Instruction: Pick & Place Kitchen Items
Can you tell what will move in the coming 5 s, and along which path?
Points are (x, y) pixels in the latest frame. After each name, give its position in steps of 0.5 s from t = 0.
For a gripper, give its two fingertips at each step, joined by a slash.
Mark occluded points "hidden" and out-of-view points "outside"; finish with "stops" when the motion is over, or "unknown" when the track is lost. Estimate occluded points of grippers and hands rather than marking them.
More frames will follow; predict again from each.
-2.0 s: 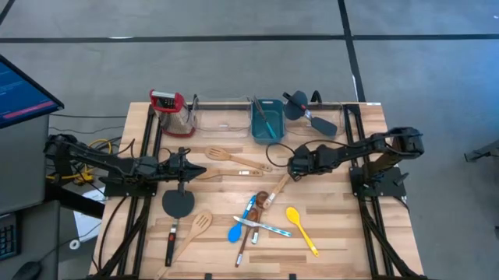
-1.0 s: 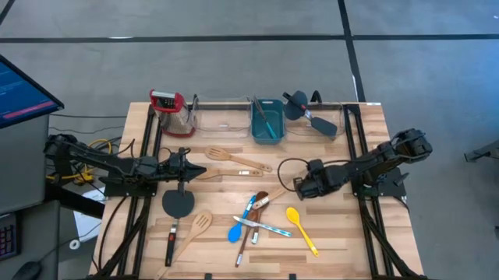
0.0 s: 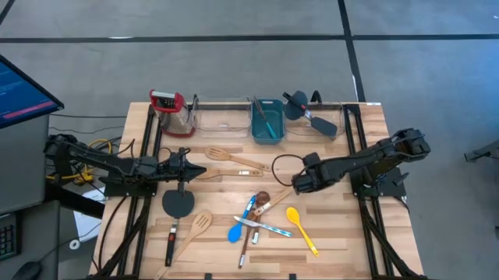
robot's left gripper: (207, 170)/(207, 170) (207, 170)/(207, 170) (207, 170)/(207, 170) (207, 170)/(207, 171) (208, 172)/(209, 173) (210, 175)/(210, 175) (240, 183)/(240, 183) (259, 185)/(259, 185) (266, 197)/(266, 197) (265, 200)/(265, 200) (259, 195)/(259, 195)

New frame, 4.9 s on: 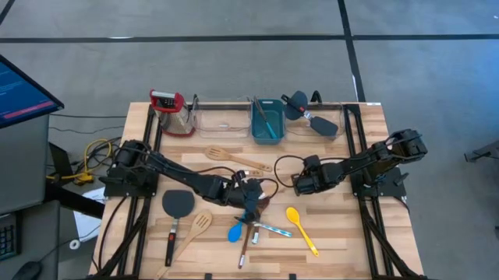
robot's left gripper: (259, 196)/(259, 196) (260, 192)/(260, 192) (260, 189)/(263, 196) (265, 187)/(269, 197) (265, 191)/(268, 200) (263, 189)/(266, 198) (261, 192)/(265, 200) stops

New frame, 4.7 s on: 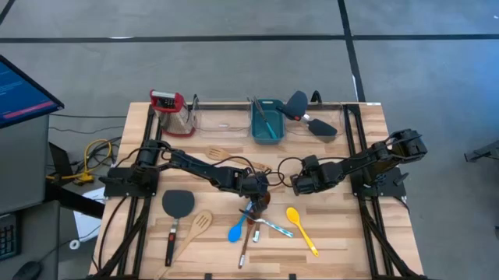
light wooden fork: (285, 184) (285, 183) (285, 183) (283, 171) (278, 150) (260, 135) (241, 120) (228, 114) (221, 115) (221, 118) (222, 121)
robot's left gripper: (263, 195)/(264, 197) (264, 196)/(265, 199) (264, 195)/(265, 198) (266, 185)/(267, 188) (252, 162)/(253, 164) (239, 144)/(241, 146) (221, 129)/(222, 131) (205, 125)/(207, 127) (203, 125)/(204, 128) (206, 127)/(208, 130) (206, 125)/(208, 130)
robot's right gripper: (306, 172)/(306, 172) (306, 174)/(310, 172) (314, 169)/(315, 169) (330, 169)/(331, 168) (330, 170)/(330, 170) (329, 171)/(329, 171) (327, 172)/(327, 172) (325, 174)/(325, 174) stops

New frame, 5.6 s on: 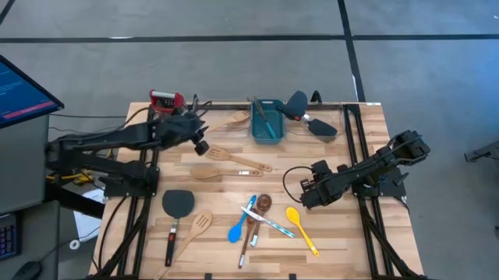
robot's left gripper: (206, 123)/(208, 126) (216, 153)/(217, 154) (224, 191)/(224, 192) (231, 203)/(231, 203) (235, 198)/(235, 198) (230, 194)/(230, 194) (230, 194)/(230, 194) (230, 194)/(230, 194) (227, 189)/(227, 190) (204, 160)/(204, 160) (195, 157)/(195, 157)
robot's right gripper: (320, 173)/(320, 173) (319, 172)/(319, 172) (316, 173)/(317, 173) (315, 174)/(315, 174) (314, 173)/(314, 173) (313, 173)/(313, 173) (310, 172)/(310, 172) (295, 180)/(295, 180) (280, 202)/(280, 202) (274, 212)/(274, 212) (272, 221)/(272, 221)

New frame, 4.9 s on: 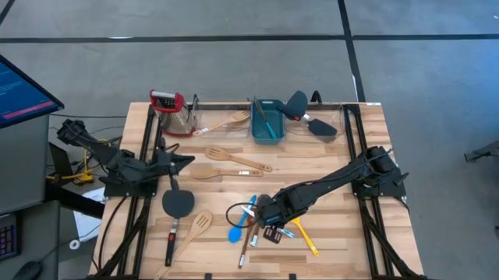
knife with blue patterned handle: (267, 222) (267, 222) (267, 222) (267, 222) (267, 222) (268, 221) (269, 221) (269, 220) (269, 220) (267, 216) (260, 193)
robot's right gripper: (274, 221)/(274, 221) (268, 221)/(268, 221) (267, 224)/(270, 216) (268, 224)/(271, 214) (272, 222)/(275, 215) (270, 226)/(272, 218) (274, 227)/(277, 219) (274, 224)/(275, 222) (272, 224)/(273, 224) (269, 222)/(269, 221) (263, 197)/(264, 196)

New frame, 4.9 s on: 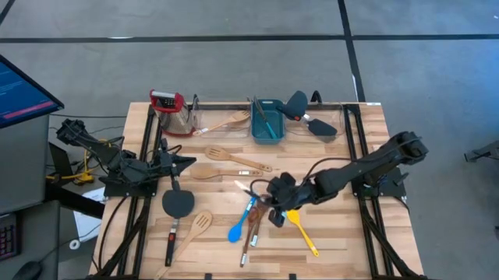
knife with blue patterned handle: (261, 199) (258, 171) (257, 142) (264, 115) (270, 100) (270, 99) (264, 106) (264, 109) (266, 114) stops
robot's right gripper: (264, 202)/(264, 202) (261, 172)/(262, 171) (256, 144)/(257, 144) (263, 119)/(264, 119) (270, 106)/(270, 106) (269, 106)/(270, 106) (264, 107)/(264, 107) (264, 109)/(265, 109) (267, 113)/(268, 113) (266, 112)/(268, 111) (257, 110)/(259, 108)

